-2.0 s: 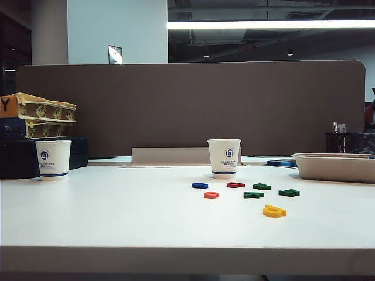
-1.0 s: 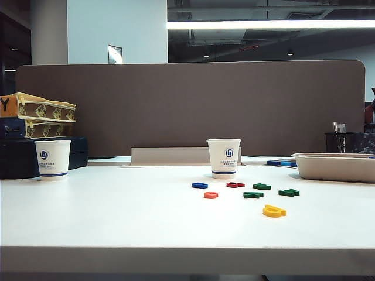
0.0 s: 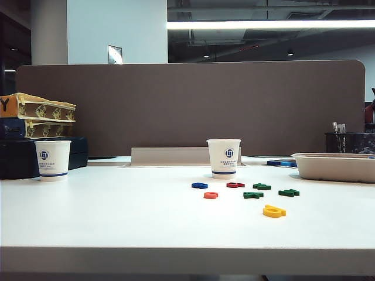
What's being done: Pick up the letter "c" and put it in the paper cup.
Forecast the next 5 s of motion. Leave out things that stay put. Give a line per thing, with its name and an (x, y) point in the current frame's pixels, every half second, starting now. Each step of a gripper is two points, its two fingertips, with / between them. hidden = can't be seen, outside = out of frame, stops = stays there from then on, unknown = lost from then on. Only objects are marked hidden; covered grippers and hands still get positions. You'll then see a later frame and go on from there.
robot's left gripper: outside (97, 57)/(102, 57) (132, 75)/(137, 72) (143, 87)/(147, 85) (179, 124)/(184, 124) (190, 139)/(198, 141) (200, 150)/(209, 152) (210, 162)/(219, 165) (214, 163)/(223, 165) (205, 176)/(216, 180) (204, 189)/(214, 193)
robot's right gripper: outside outside (364, 10)/outside (365, 27)/outside (360, 46)/outside (360, 69)/outside (358, 81)/outside (359, 86)/outside (357, 91)/outside (354, 94)/(372, 99) (356, 96)/(374, 100)

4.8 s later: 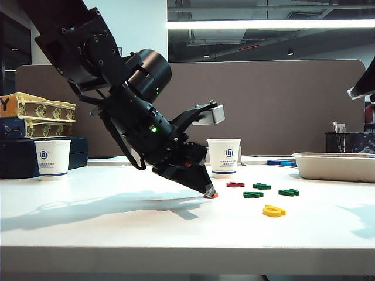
orange letter c: (211, 195) hidden hidden (211, 195) (211, 195) (211, 195) (210, 195) (215, 169) (219, 136) (213, 118) (215, 116)
robot's left gripper: (204, 189)/(214, 193) (205, 191)/(215, 196) (207, 192)/(218, 196) (208, 192)/(219, 196) (210, 193)/(217, 196) (210, 192)/(216, 195) (209, 192)/(215, 194) (217, 163)/(223, 165) (221, 133)/(227, 134) (208, 114)/(214, 115) (213, 112)/(219, 113)
robot's right gripper: (354, 94)/(372, 99) (356, 97)/(374, 102) (357, 98)/outside (354, 99)/(373, 103) (354, 99)/(373, 103) (354, 100)/(373, 103) (354, 100)/(373, 103) (355, 100)/(373, 104) (350, 100)/(369, 104) (349, 101)/(368, 104) (350, 103)/(369, 107)

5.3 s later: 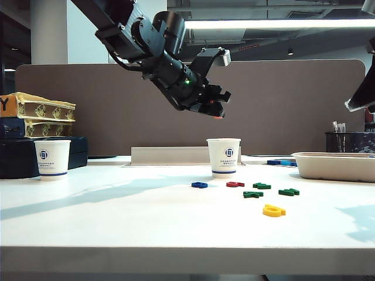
orange letter c: (218, 117) (221, 123) (223, 128) hidden hidden hidden hidden hidden hidden hidden hidden
robot's left gripper: (218, 112)/(224, 114) (217, 124)/(223, 125) (221, 124)/(227, 125) (221, 127)/(229, 128) (219, 119)/(228, 120) (202, 92)/(208, 93) (170, 50)/(171, 50) (125, 30)/(126, 30) outside outside outside
robot's right gripper: (351, 107)/(370, 110) (348, 120)/(367, 123) (348, 123)/(367, 126) (348, 123)/(367, 126) (344, 123)/(363, 126) (333, 60)/(350, 63) (355, 32)/(367, 35) (373, 5)/(374, 6) outside outside outside

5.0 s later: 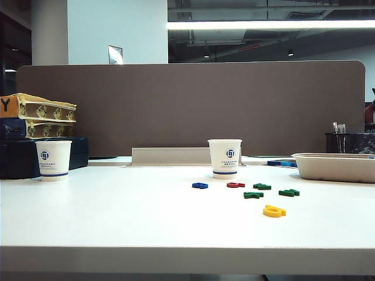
robot's left gripper: outside (16, 9)/(16, 9) (6, 52)/(6, 52) outside outside outside outside outside outside outside outside

